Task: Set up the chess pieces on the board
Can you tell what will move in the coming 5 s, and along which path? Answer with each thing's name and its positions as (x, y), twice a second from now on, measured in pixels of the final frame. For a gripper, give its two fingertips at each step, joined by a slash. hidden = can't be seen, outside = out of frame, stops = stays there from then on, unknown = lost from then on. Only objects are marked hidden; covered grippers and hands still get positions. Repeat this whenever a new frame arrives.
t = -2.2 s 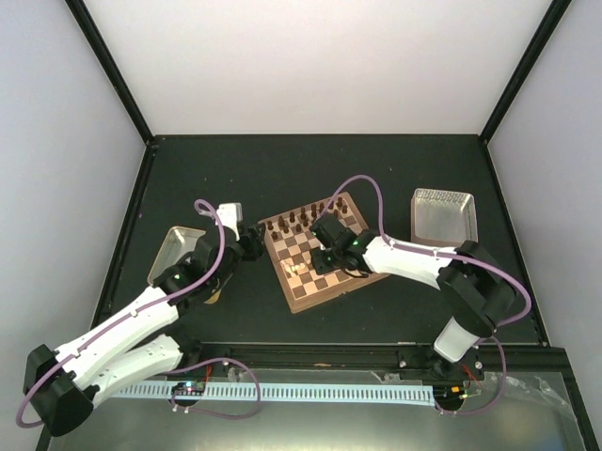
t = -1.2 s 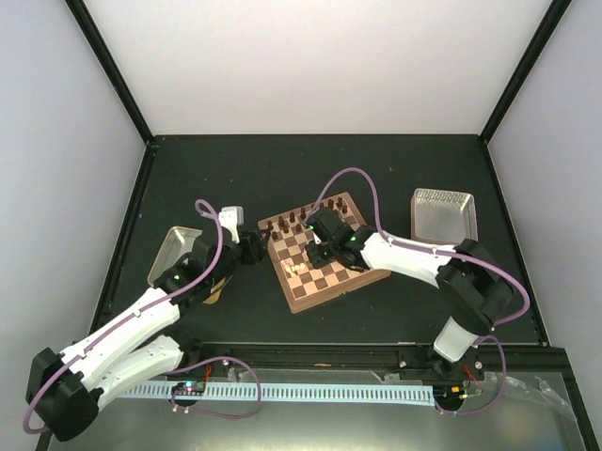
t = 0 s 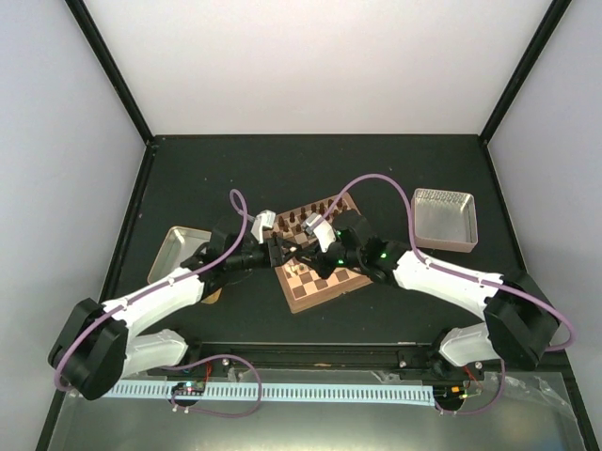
light wooden pawn: (293, 249) (336, 331) (338, 339) stops
light wooden pawn: (302, 270) (302, 269) (300, 256) (298, 236) (297, 230) (311, 235) (337, 244) hidden hidden hidden hidden
robot's left gripper: (295, 250)/(301, 249) (297, 253)/(300, 252) (296, 248)/(299, 247) (292, 228)/(293, 225) (292, 226)/(293, 223) (271, 235)/(282, 228) (234, 243)/(254, 248) (228, 246)/(249, 252) stops
robot's right gripper: (297, 257)/(299, 255) (297, 261)/(299, 258) (296, 262)/(309, 252) (302, 236)/(309, 239) (296, 230)/(297, 231) (318, 234)/(321, 234) (343, 255)/(347, 254) (332, 272)/(336, 271) (331, 278)/(335, 276) (326, 276)/(338, 271) (338, 286)/(354, 282)

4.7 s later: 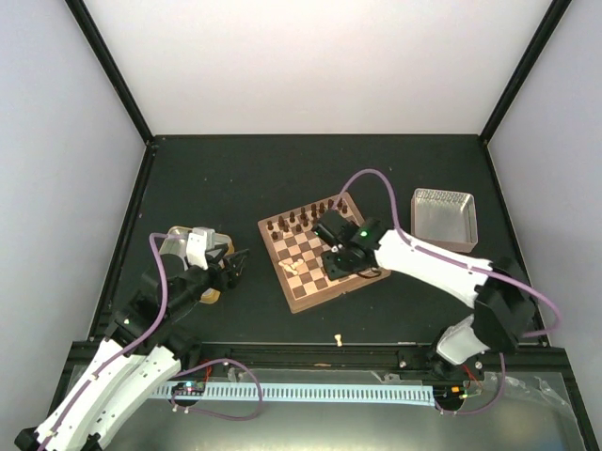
light wooden pawn: (338, 339) (338, 339) hidden hidden hidden (303, 278) (291, 246) (289, 236) (291, 234) (297, 233) hidden
robot's left gripper: (228, 246)/(249, 252) (226, 245)/(248, 251) (226, 245)/(248, 251) (226, 246)/(249, 251) (226, 246)/(249, 251) (235, 245)/(256, 252) (266, 238)/(279, 248) (285, 236)/(290, 242) (291, 239)/(292, 240) (294, 239)/(295, 240) (306, 276)/(308, 277)
robot's right gripper: (330, 270)/(345, 265) (333, 313)/(351, 307) (330, 333)/(343, 328) (332, 341)/(340, 337) (333, 339)/(337, 338) (313, 302)/(316, 301) (291, 234)/(292, 236) (291, 231)/(291, 234) (293, 228)/(294, 231) (333, 214)/(342, 224) (377, 225)/(394, 233)

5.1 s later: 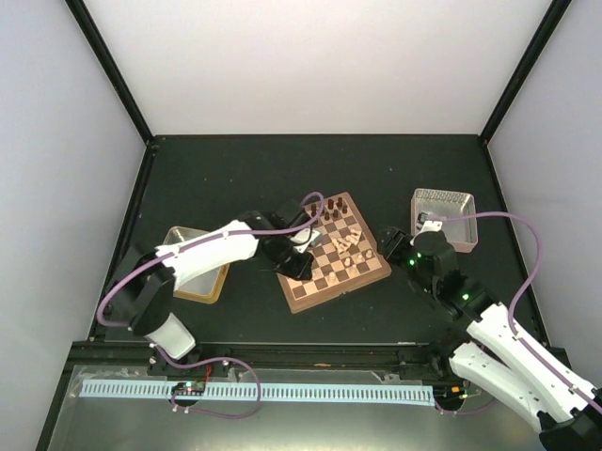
robot's left gripper: (307, 277)/(309, 278) (322, 257)/(324, 258) (333, 262)/(335, 263) (334, 267)/(337, 269) (333, 264)/(342, 269) (328, 256)/(340, 263) (276, 242)/(292, 246) (234, 248)/(255, 247) (229, 249)/(250, 246) (229, 250)/(250, 247) (235, 255)/(255, 251)
robot's right gripper: (379, 227)/(396, 235) (390, 232)/(409, 240) (425, 234)/(445, 245) (425, 237)/(444, 248) (421, 238)/(441, 248) (404, 238)/(425, 246) (346, 245)/(365, 245) (287, 264)/(305, 257) (287, 274)/(302, 267) (288, 275)/(299, 269) (291, 271)/(294, 269)

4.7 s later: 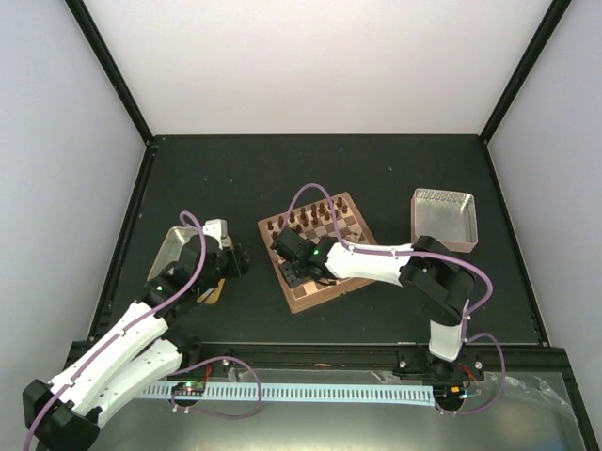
light wooden chess piece: hidden hidden (292, 269) (290, 270) (290, 269) (301, 258) (318, 238) (328, 235) (335, 231) stops
light wooden chess piece: hidden hidden (289, 272) (287, 272) (287, 272) (299, 261) (317, 241) (327, 238) (333, 234) stops
robot's left gripper: (229, 250)/(250, 247) (244, 259)/(264, 254) (266, 257)/(279, 250) (279, 263)/(285, 259) (281, 261)/(286, 258) (281, 255)/(283, 254) (293, 269)/(296, 270) (315, 269)/(317, 271) (324, 266)/(327, 267) (324, 265)/(330, 268) (323, 261)/(332, 266)
robot's right gripper: (291, 272)/(297, 269) (292, 271)/(294, 270) (293, 277)/(295, 274) (291, 272)/(294, 270) (292, 273)/(294, 270) (299, 266)/(302, 264) (319, 243)/(322, 242) (332, 236)/(336, 236) (335, 237)/(338, 237) stops

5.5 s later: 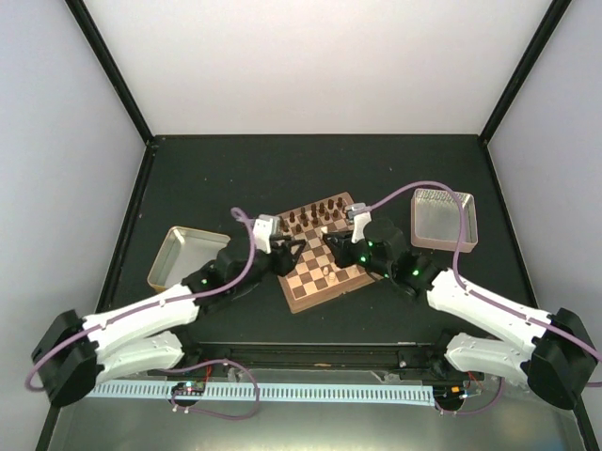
light wooden chess piece: (324, 230) (302, 234) (286, 235) (281, 234) (284, 236) (307, 235) (347, 231) (365, 228) (366, 228) (365, 229) (347, 234)
light wooden chess piece: (322, 233) (299, 237) (282, 239) (275, 237) (274, 235) (282, 245) (292, 259) hidden hidden hidden (309, 286)
robot's left gripper: (290, 238)/(305, 242) (262, 230)/(274, 221) (287, 249)/(283, 226) (284, 239)/(278, 224) (276, 228)/(274, 224) (276, 232)/(277, 229) (301, 277)/(305, 278) (309, 280)/(313, 283) (310, 280)/(316, 284) (311, 280)/(316, 283) (303, 268)/(315, 274)
robot's right gripper: (325, 237)/(327, 236) (299, 240)/(301, 238) (288, 242)/(289, 240) (283, 240)/(285, 238) (285, 243)/(286, 241) (308, 238)/(310, 237) (355, 234)/(358, 234) (364, 235)/(368, 236) (365, 235)/(368, 236) (365, 235)/(368, 236) (351, 239)/(354, 238)

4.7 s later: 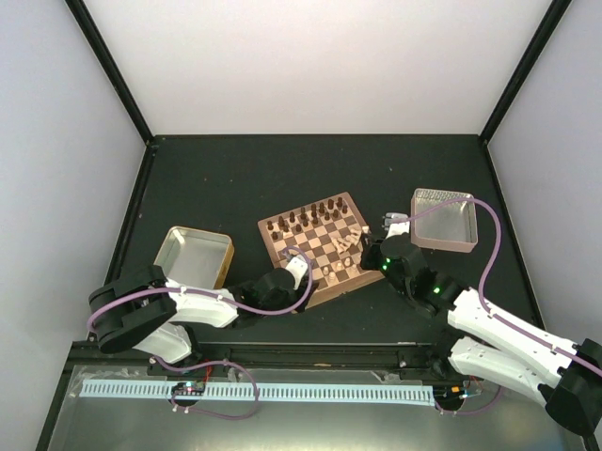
light wooden chess piece: (365, 229) (331, 238) (301, 244) (302, 244) (303, 243) (301, 234) (299, 232) (299, 229) hidden hidden hidden
robot's left gripper: (309, 278)/(318, 284) (286, 247)/(302, 252) (286, 232)/(298, 234) (300, 248)/(302, 248) (298, 239)/(300, 239) (296, 231)/(296, 230) (297, 230)/(297, 229) (293, 233)/(294, 229) (246, 239)/(267, 237) (236, 241)/(260, 241) (236, 242)/(261, 242)
robot's right gripper: (364, 236)/(367, 236) (332, 244)/(334, 243) (304, 250)/(306, 247) (301, 254)/(302, 251) (304, 255)/(311, 245) (306, 233)/(306, 231) (301, 232)/(301, 232) (305, 231)/(306, 231) (363, 244)/(366, 244) (376, 268)/(379, 267) (374, 267)/(377, 266)

